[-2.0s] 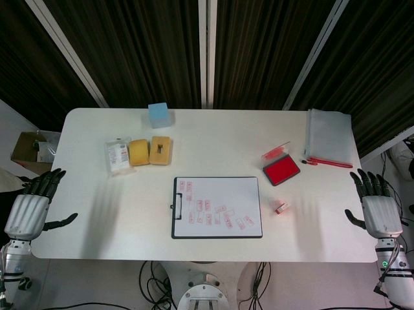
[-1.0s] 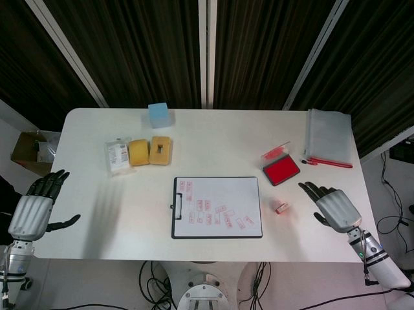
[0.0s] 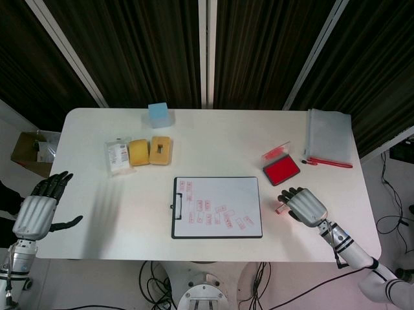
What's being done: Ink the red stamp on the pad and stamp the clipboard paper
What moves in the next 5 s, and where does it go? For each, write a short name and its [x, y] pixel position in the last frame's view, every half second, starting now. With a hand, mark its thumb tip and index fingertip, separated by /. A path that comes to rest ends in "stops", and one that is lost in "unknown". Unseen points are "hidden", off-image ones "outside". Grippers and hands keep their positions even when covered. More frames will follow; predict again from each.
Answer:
small red stamp: [282, 208] [282, 208] [282, 208] [282, 208] [280, 204] [290, 180] [290, 168] [291, 166] stops
right robot hand: [289, 212]/[279, 199] [285, 211]/[279, 203] [285, 210]/[280, 204] [285, 209]/[281, 204] [285, 207]/[281, 201] [291, 182]/[290, 175] [291, 171]/[289, 164] [292, 169]/[291, 161] [292, 168]/[292, 161] [294, 168]/[292, 161] [290, 167]/[289, 160]

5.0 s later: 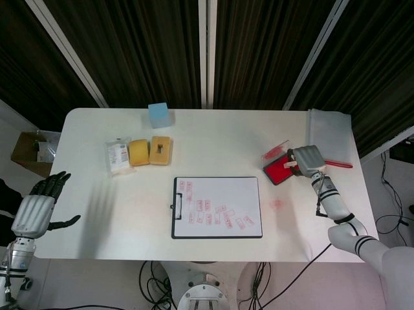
small red stamp: [290, 164] [272, 179] [255, 193] [246, 206] [246, 209] [246, 209] [246, 208] [246, 208] [246, 207] [247, 207] [264, 205]
left robot hand: [80, 216]/[71, 174] [77, 217]/[67, 175] [75, 217]/[64, 176] [73, 218]/[62, 176] [72, 218]/[60, 176] [71, 218]/[59, 177] [71, 218]/[58, 177] [71, 218]/[59, 176] [71, 218]/[58, 176] [71, 218]/[59, 177] [74, 219]/[63, 178]
right robot hand: [290, 167]/[289, 160] [273, 182]/[271, 175] [257, 196]/[254, 190] [248, 208]/[246, 202] [248, 212]/[245, 205] [248, 211]/[245, 205] [248, 211]/[245, 205] [248, 210]/[245, 205] [247, 210]/[244, 204] [249, 209]/[246, 203] [266, 207]/[264, 201]

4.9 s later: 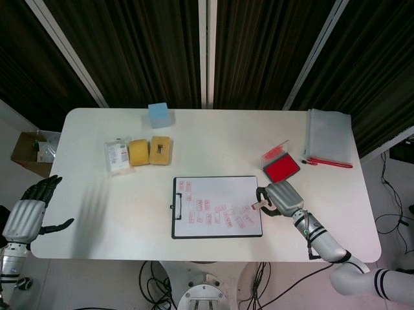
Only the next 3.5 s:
small red stamp: [259, 205] [281, 204] [283, 206] [282, 208] [281, 207] [281, 207] [282, 208] [283, 211]
right robot hand: [261, 207]/[259, 201] [282, 207]/[281, 200] [284, 208]/[282, 202] [283, 210]/[281, 204] [284, 208]/[279, 201] [286, 210]/[278, 198] [288, 213]/[280, 201] [289, 213]/[281, 202]

